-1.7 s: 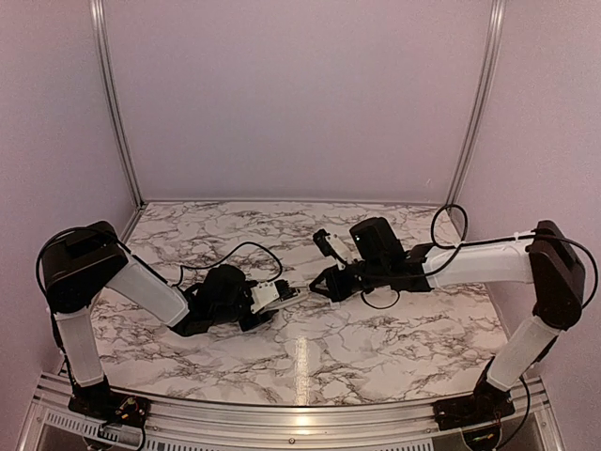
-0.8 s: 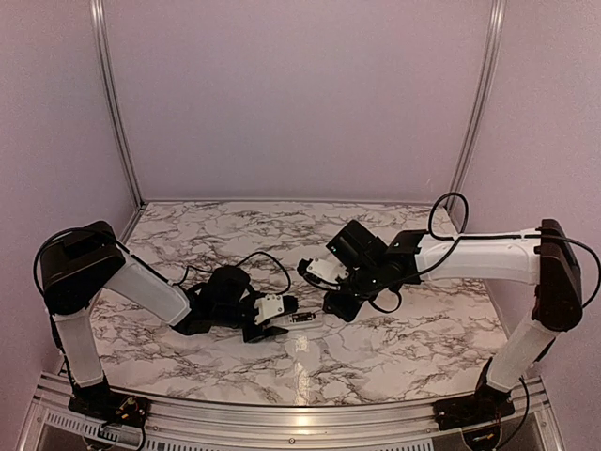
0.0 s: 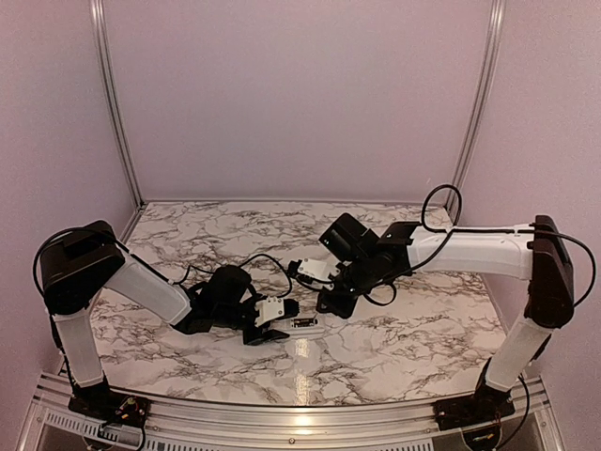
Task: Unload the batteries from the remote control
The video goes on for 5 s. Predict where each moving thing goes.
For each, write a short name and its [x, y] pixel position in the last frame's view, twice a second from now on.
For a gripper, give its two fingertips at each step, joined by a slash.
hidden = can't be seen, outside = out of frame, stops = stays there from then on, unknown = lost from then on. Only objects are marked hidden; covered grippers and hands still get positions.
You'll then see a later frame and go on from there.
white remote control: [296, 327] [296, 327] [296, 327] [296, 327] [295, 327] [293, 328] [290, 325] [291, 321] [292, 316] stops
black AAA battery: [303, 324] [303, 324] [303, 324] [303, 324] [302, 324] [301, 325] [297, 322] [297, 318] stops
black AAA battery: [303, 320] [303, 320] [303, 320] [303, 320] [302, 320] [300, 321] [296, 319] [296, 314] [298, 310] stops
thin clear-handled screwdriver: [321, 306] [319, 304] [321, 302] [331, 306] [338, 309] stops
robot's right gripper: [318, 312]/[319, 309] [312, 309]/[313, 307] [320, 304]/[322, 303] [331, 306]/[333, 306] [335, 308]/[337, 308] stops

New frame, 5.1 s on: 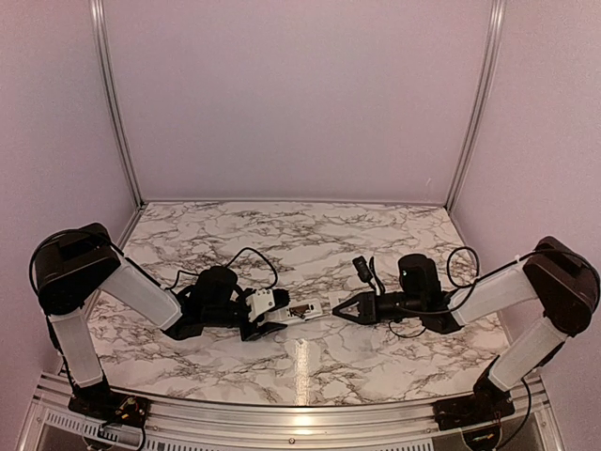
white remote control: [293, 315] [293, 315] [293, 315] [294, 314] [294, 313] [295, 312] [295, 312] [295, 312] [294, 312] [287, 314] [283, 305]
black AAA battery: [297, 314] [297, 314] [297, 314] [298, 312] [299, 311] [299, 311] [300, 311] [300, 328] [305, 350] stops
black AAA battery: [299, 308] [299, 308] [300, 308] [300, 306] [300, 305] [301, 305] [301, 305] [301, 306] [301, 306] [294, 307] [288, 299]
thin clear-handled screwdriver: [335, 311] [335, 303] [327, 304] [320, 310] [317, 313] [326, 300] [325, 300] [320, 301] [319, 301] [318, 293] [318, 296]
robot's left gripper: [281, 306]/[285, 326] [281, 306]/[285, 326] [281, 307]/[285, 327] [281, 305]/[286, 325] [282, 304]/[286, 324] [282, 304]/[286, 324] [282, 304]/[286, 324] [282, 304]/[286, 324] [282, 304]/[286, 324] [275, 305]/[280, 326] [269, 296]/[275, 317]
robot's right gripper: [334, 311]/[335, 311] [337, 298]/[338, 297] [323, 303]/[324, 303] [317, 311]/[319, 311] [315, 313]/[316, 312] [326, 294]/[327, 293] [323, 299]/[325, 298] [318, 303]/[319, 302] [317, 303]/[319, 302] [315, 294]/[317, 293] [316, 297]/[317, 296]

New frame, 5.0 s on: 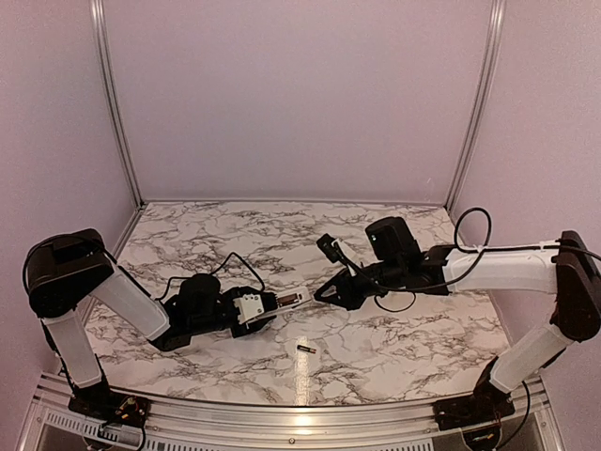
white remote control: [283, 304] [283, 304] [282, 307] [278, 306] [277, 306] [277, 306] [278, 307] [279, 309] [278, 313] [274, 315] [270, 315]
black AAA battery: [287, 298] [287, 299] [287, 302] [284, 303] [283, 303] [283, 303] [283, 304] [285, 306] [284, 311] [280, 312] [277, 312]
thin clear-handled screwdriver: [318, 296] [315, 289] [311, 290] [309, 291] [307, 291] [304, 287] [304, 287] [305, 290] [303, 296] [297, 297] [293, 298]
robot's left gripper: [269, 296]/[275, 317] [268, 295]/[273, 316] [268, 298]/[273, 319] [264, 298]/[268, 319] [262, 298]/[267, 319] [263, 298]/[268, 319] [264, 299]/[268, 320] [266, 299]/[270, 321] [265, 304]/[269, 325] [262, 305]/[265, 326] [258, 307]/[261, 327]
robot's right gripper: [315, 297]/[317, 296] [312, 291]/[313, 290] [308, 291]/[309, 290] [307, 293]/[308, 292] [304, 294]/[305, 293] [301, 287]/[303, 286] [300, 288]/[302, 287] [301, 291]/[302, 290] [300, 298]/[302, 296] [296, 298]/[297, 296] [293, 301]/[294, 300]

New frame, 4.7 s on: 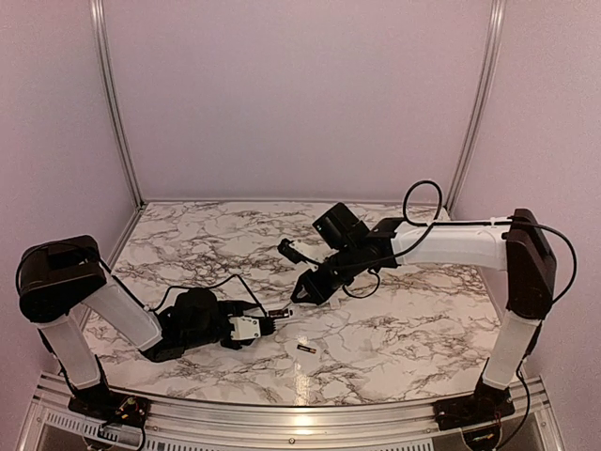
white remote control: [272, 316] [269, 315] [265, 314] [264, 314] [264, 314] [264, 314] [265, 313] [269, 311] [271, 307] [271, 283] [265, 272]
black AAA battery: [279, 313] [276, 312] [273, 311] [282, 321] [298, 331] [314, 331] stops
thin clear-handled screwdriver: [294, 298] [292, 297] [290, 297] [291, 297] [291, 298] [291, 298] [291, 297] [295, 293] [306, 277] [335, 263] [352, 259]
robot's left gripper: [260, 306]/[263, 327] [256, 306]/[259, 326] [254, 304]/[256, 324] [255, 305]/[257, 324] [254, 304]/[256, 324] [254, 304]/[256, 324] [253, 305]/[256, 324] [257, 302]/[260, 322] [258, 300]/[263, 320] [257, 283]/[266, 303] [255, 256]/[273, 269]
robot's right gripper: [294, 299]/[296, 297] [291, 300]/[293, 299] [290, 297]/[292, 296] [293, 298]/[295, 297] [290, 300]/[292, 299] [290, 300]/[292, 299] [289, 300]/[290, 299] [294, 291]/[296, 290] [304, 276]/[306, 275] [333, 262]/[336, 261] [353, 257]/[356, 256]

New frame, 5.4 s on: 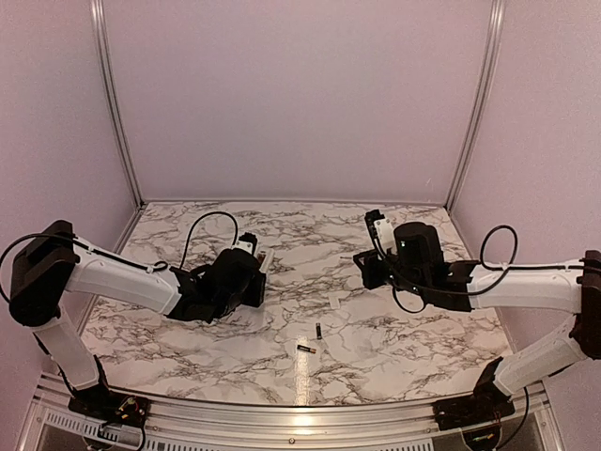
white remote control: [259, 271] hidden hidden hidden [253, 287] stops
thin clear-handled screwdriver: [360, 260] [362, 258] hidden hidden hidden hidden hidden hidden hidden hidden [377, 286]
robot's left gripper: [245, 276]/[264, 280] [239, 289]/[258, 289] [239, 290]/[260, 290] [234, 290]/[267, 291] [236, 272]/[270, 275] [244, 257]/[277, 259] [236, 255]/[269, 259] [220, 248]/[253, 252] [218, 247]/[250, 250] [214, 248]/[246, 252] [195, 243]/[228, 243]
robot's right gripper: [355, 257]/[358, 257] [358, 255]/[361, 254] [367, 257]/[370, 256] [376, 256]/[379, 255] [375, 265]/[378, 264] [377, 269]/[380, 268] [376, 275]/[379, 275] [375, 278]/[378, 278] [373, 287]/[381, 286] [371, 274]/[384, 272] [371, 242]/[406, 240]

